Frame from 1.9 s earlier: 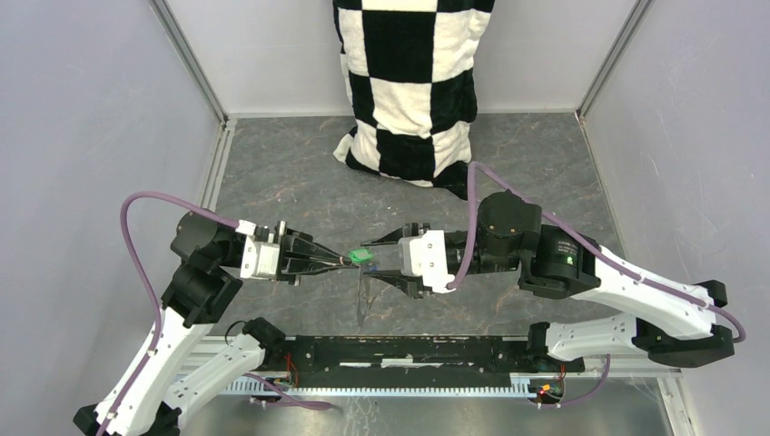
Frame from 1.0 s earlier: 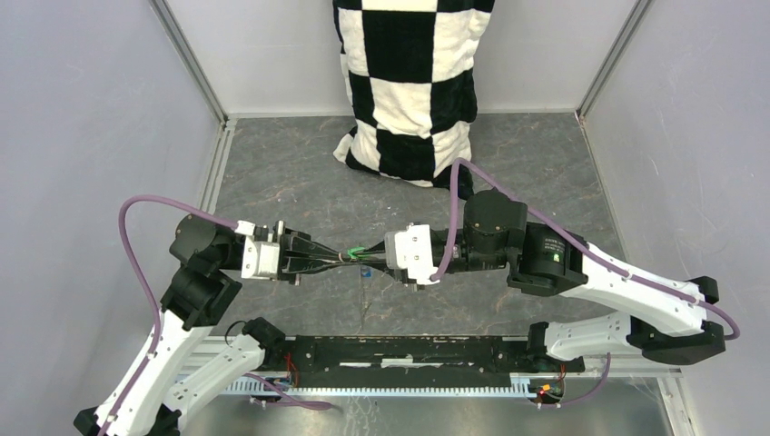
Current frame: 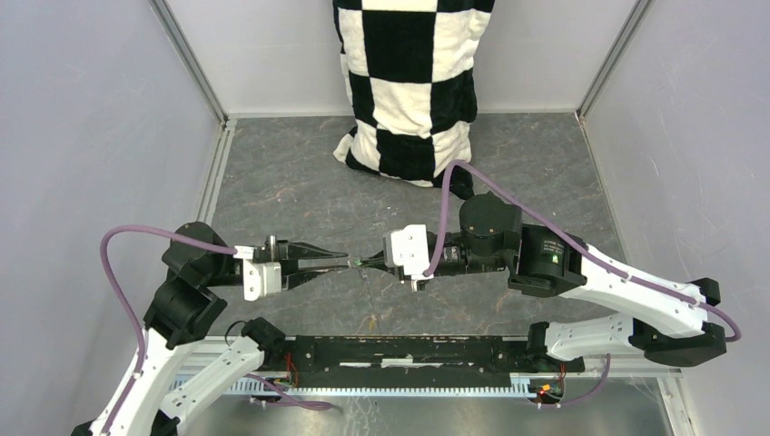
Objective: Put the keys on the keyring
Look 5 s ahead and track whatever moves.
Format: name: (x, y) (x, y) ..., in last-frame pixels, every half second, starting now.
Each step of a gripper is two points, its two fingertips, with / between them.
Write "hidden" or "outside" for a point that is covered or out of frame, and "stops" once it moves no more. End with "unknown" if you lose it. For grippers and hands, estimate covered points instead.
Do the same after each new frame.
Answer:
large flat metal keyring: (365, 293) (365, 312) (366, 316) (367, 317) (377, 314) (375, 302) (369, 291) (371, 299) (368, 302) (376, 304) (361, 297)
key with green tag: (354, 261) (356, 283) (352, 285) (352, 287) (355, 286) (353, 276) (354, 267) (354, 275) (353, 279) (354, 273) (358, 262)
key with blue tag: (362, 271) (360, 301) hidden (355, 312) (362, 310) (355, 316) hidden (344, 301) hidden (361, 311) hidden
key with yellow tag: (372, 320) (373, 338) (383, 349) (379, 352) (387, 342) (380, 327) (367, 308) (367, 317) (364, 314) (390, 335) hidden
robot's left gripper: (349, 256)/(349, 263) (352, 266)/(351, 280) (351, 279)/(348, 290) (348, 288)/(348, 288) (349, 292)/(349, 292) (351, 296)/(351, 296) (353, 271)/(348, 298) (353, 255)/(351, 282) (355, 276)/(354, 281) (355, 274)/(355, 274) (353, 266)/(353, 266)
robot's right gripper: (361, 262)/(361, 262) (361, 281)/(361, 281) (358, 282)/(358, 282) (356, 283)/(356, 283) (360, 279)/(360, 279) (356, 266)/(356, 266) (361, 265)/(361, 265) (360, 274)/(360, 274) (357, 276)/(357, 276) (358, 273)/(358, 273) (361, 267)/(361, 267)

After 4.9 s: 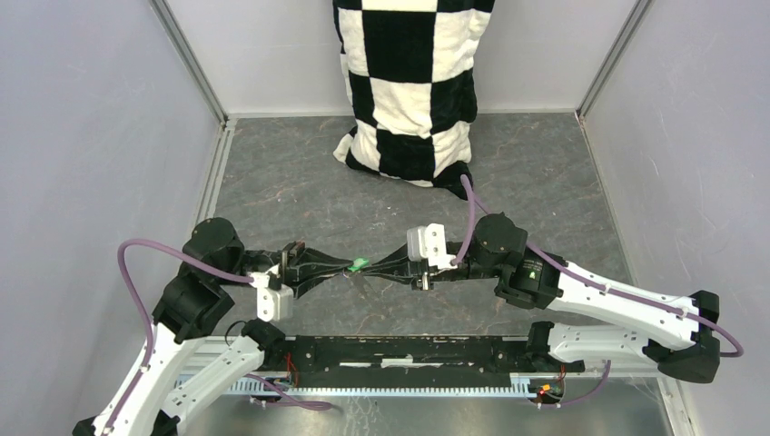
large flat metal keyring: (357, 295) (370, 301) (368, 302) (363, 298) (358, 291) (364, 290) (369, 290) (365, 282) (362, 277) (360, 282) (371, 289)
key with blue tag: hidden (369, 294) (375, 295) (378, 296) hidden (365, 272) (384, 279) hidden hidden (360, 267) (381, 269)
key with yellow tag: hidden (391, 339) (388, 342) (386, 343) hidden hidden (384, 317) (369, 305) (356, 290) (352, 301) (379, 308)
robot's left gripper: (353, 267)/(353, 267) (349, 264)/(349, 264) (347, 268)/(347, 268) (348, 251)/(342, 294) (358, 248)/(357, 263) (360, 260)/(360, 263) (359, 261)/(359, 261) (356, 239)/(355, 267) (363, 243)/(362, 258) (361, 253)/(361, 255) (354, 262)/(354, 264)
robot's right gripper: (361, 267)/(361, 267) (359, 264)/(359, 264) (357, 267)/(357, 267) (357, 263)/(357, 263) (357, 259)/(357, 259) (360, 254)/(360, 254) (362, 249)/(362, 249) stops

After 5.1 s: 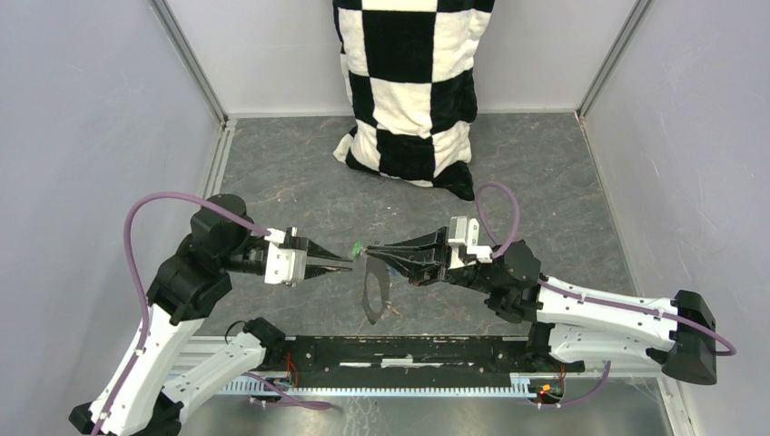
large flat metal keyring: (375, 290) (367, 281) (370, 286) (370, 285) (360, 279) (356, 286) (382, 295) (415, 304) (423, 302) (421, 303) (415, 278)
key with green tag: (357, 249) (361, 260) (361, 265) (362, 267) (358, 268) (355, 266) (397, 275) (455, 289) (466, 288) hidden hidden
key with blue tag: (390, 270) hidden (373, 275) (369, 276) hidden (368, 270) (379, 275) (397, 283) (404, 276) (400, 276) (395, 250)
key with yellow tag: (391, 308) hidden (382, 314) (382, 313) hidden (360, 302) (367, 302) (379, 310) (387, 310) (386, 310) (388, 290)
robot's left gripper: (354, 263)/(353, 268) (352, 237)/(352, 256) (361, 246)/(361, 254) (364, 249)/(364, 249) (359, 259)/(359, 259) (356, 258)/(356, 258) (356, 253)/(356, 253) (356, 203)/(362, 241) (334, 170)/(359, 201) (286, 184)/(315, 200) (285, 198)/(314, 210)
robot's right gripper: (368, 246)/(368, 246) (365, 247)/(365, 247) (365, 246)/(365, 246) (366, 245)/(366, 244) (351, 241)/(354, 220) (356, 261)/(355, 251) (360, 249)/(360, 249) (385, 232)/(385, 232) (413, 266)/(421, 248) (427, 308)/(434, 285) (419, 274)/(430, 255)

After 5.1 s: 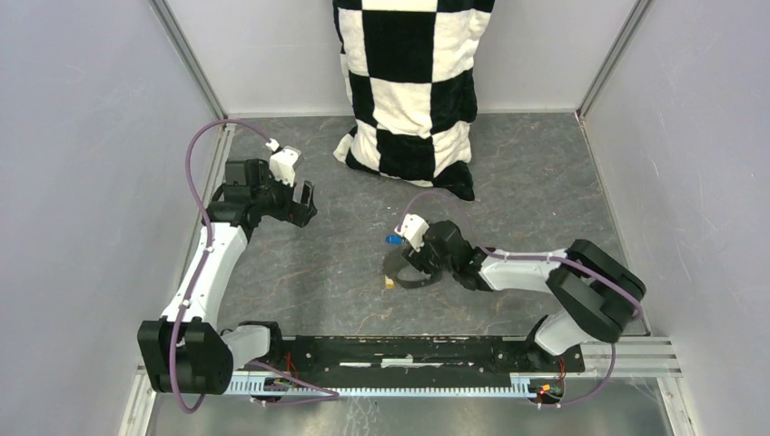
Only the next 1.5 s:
robot's left gripper: (287, 198)/(315, 210) (290, 201)/(318, 211) (294, 218)/(321, 226) (281, 211)/(311, 215)
robot's right gripper: (417, 260)/(430, 242) (437, 215)/(466, 194) (522, 228)/(558, 229) (523, 217)/(559, 220)

